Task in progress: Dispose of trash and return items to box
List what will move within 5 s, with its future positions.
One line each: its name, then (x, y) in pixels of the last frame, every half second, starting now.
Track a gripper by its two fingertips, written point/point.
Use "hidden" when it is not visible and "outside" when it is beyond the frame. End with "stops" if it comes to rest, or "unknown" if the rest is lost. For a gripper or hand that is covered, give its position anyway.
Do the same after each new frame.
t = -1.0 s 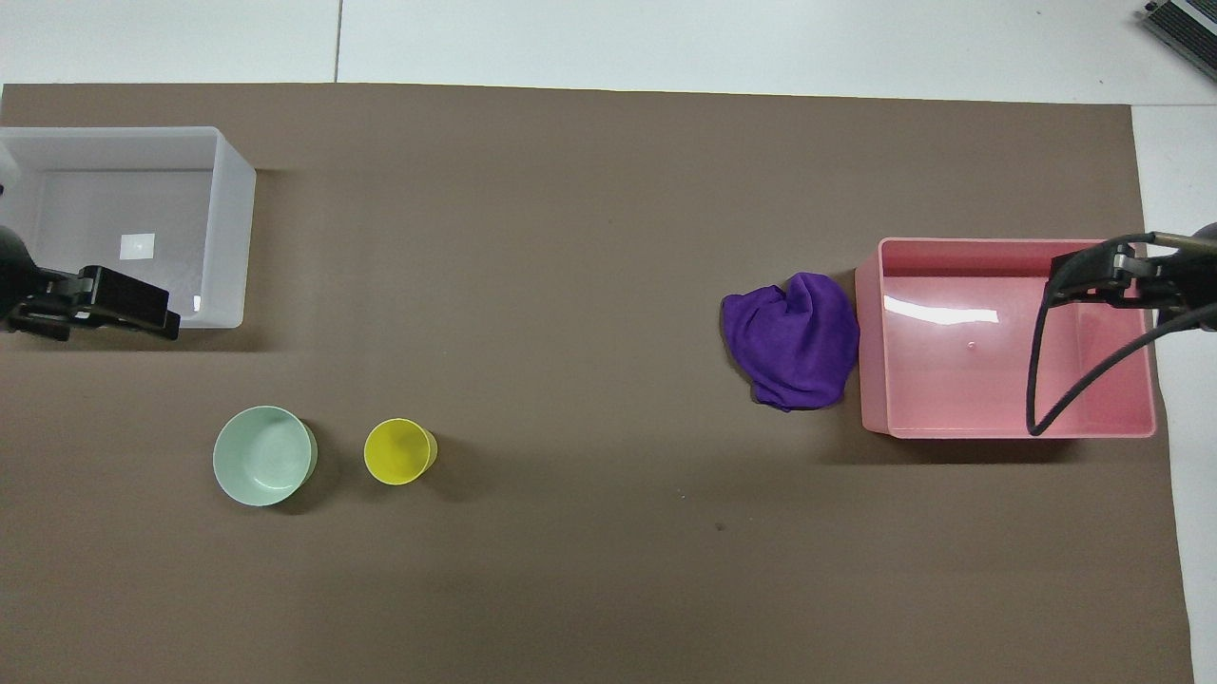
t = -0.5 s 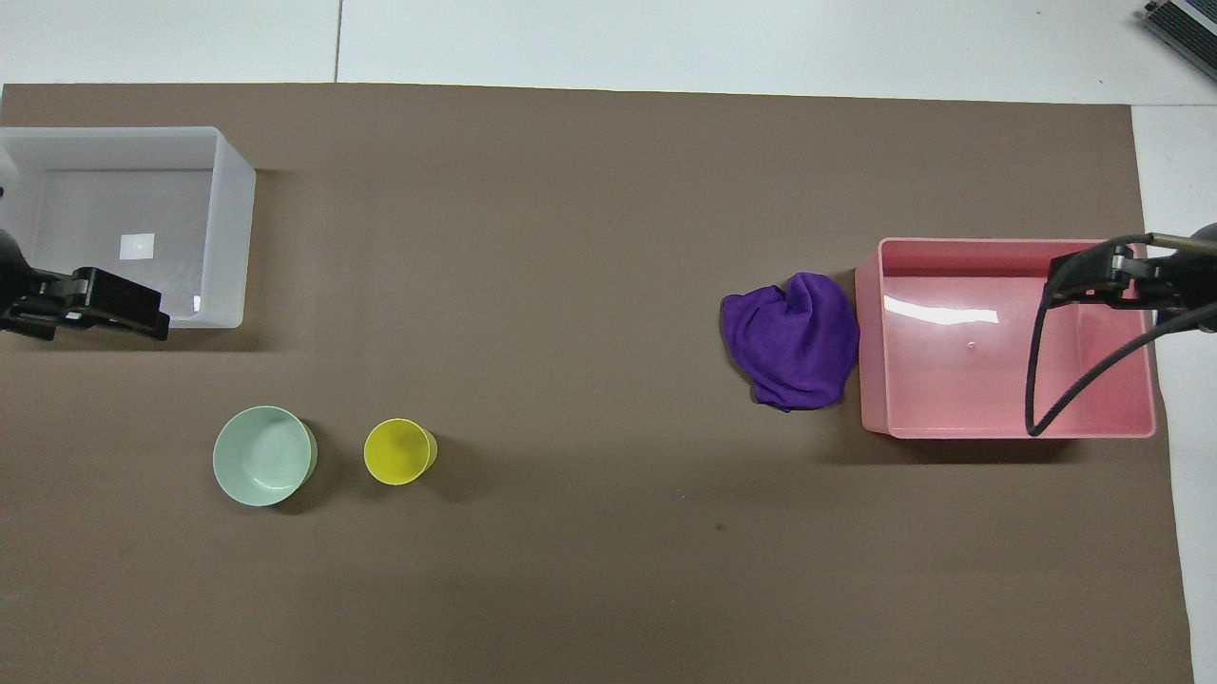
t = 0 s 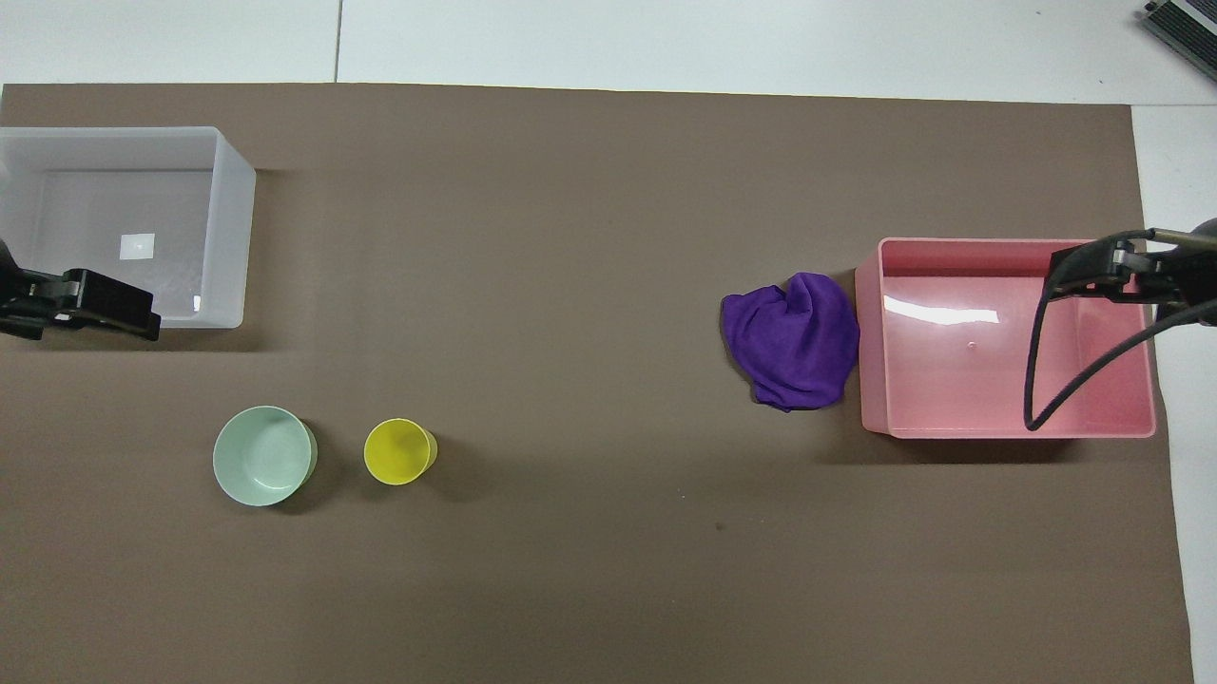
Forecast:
pale green bowl: (264, 456) (264, 456) (264, 456) (274, 455) (240, 422) (127, 317) (93, 229) (131, 240) stops
purple cloth: (791, 340) (791, 340) (791, 340) (791, 340) (792, 338) (821, 334) (922, 344) (1013, 362) (976, 377) (959, 368) (960, 367)
robot's left gripper: (145, 329)/(36, 329) (166, 401)/(71, 408) (239, 427)/(168, 436) (273, 453)/(226, 458) (216, 447)/(214, 447) (51, 318)/(49, 319) (53, 237)/(52, 238) (91, 249)/(86, 250) (41, 207)/outside (11, 290)/outside (258, 371)/(187, 372)
robot's right gripper: (1152, 305)/(1047, 283) (993, 280)/(901, 258) (866, 293)/(786, 272) (832, 332)/(763, 315) (804, 335)/(756, 326) (813, 304)/(809, 303) (939, 333)/(934, 331) (1067, 353)/(1061, 351) (1047, 355)/(1009, 346) (1073, 337)/(982, 317) (1128, 337)/(1021, 318)

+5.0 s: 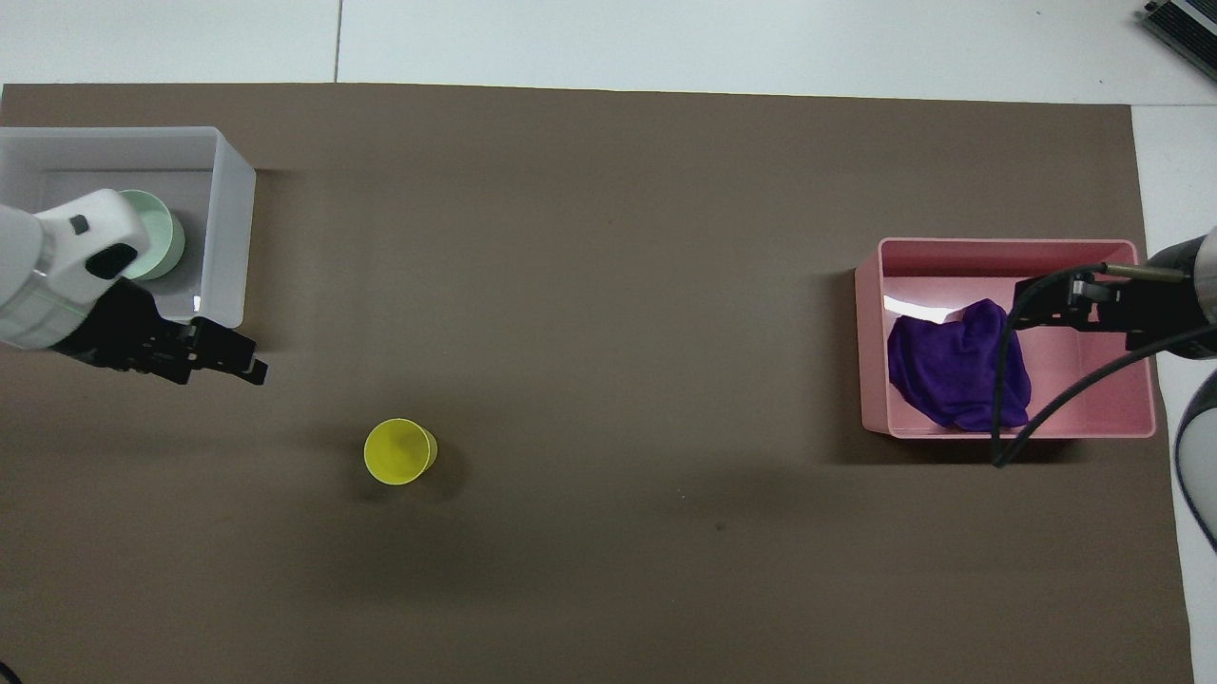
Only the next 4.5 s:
yellow cup: (399, 452) (399, 452) (399, 452) (385, 426) (181, 345) (88, 208) (120, 228) stops
robot's left gripper: (247, 367)/(176, 368) (388, 434)/(325, 427) (393, 449)/(369, 448) (331, 407)/(329, 407) (68, 313)/(65, 313) (58, 217)/(56, 218) (88, 235)/(83, 236) (74, 196)/(12, 211) (114, 244)/(18, 249) (77, 300)/outside

